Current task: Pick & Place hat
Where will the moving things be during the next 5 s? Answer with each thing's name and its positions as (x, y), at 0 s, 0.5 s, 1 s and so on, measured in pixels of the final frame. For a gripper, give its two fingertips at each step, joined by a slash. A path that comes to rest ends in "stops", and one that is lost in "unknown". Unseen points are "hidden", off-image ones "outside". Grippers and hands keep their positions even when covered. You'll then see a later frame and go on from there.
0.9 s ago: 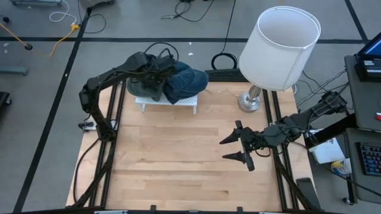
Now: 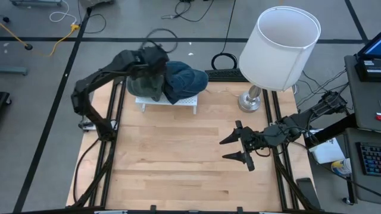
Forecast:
robot's left gripper: (153, 66)/(163, 68) (159, 73)/(169, 76) (159, 67)/(169, 68) (158, 75)/(166, 81) (171, 104)/(174, 117) (166, 124)/(165, 136) (158, 129)/(157, 139) (156, 131)/(155, 140) (154, 126)/(153, 135) (151, 123)/(149, 132) (150, 122)/(148, 131)
robot's right gripper: (222, 156)/(220, 144) (222, 156)/(220, 144) (222, 155)/(220, 143) (220, 150)/(219, 138) (217, 153)/(216, 141) (222, 158)/(220, 147) (232, 163)/(228, 153) (236, 161)/(231, 151) (238, 160)/(234, 150) (240, 154)/(236, 144) (242, 151)/(239, 141)

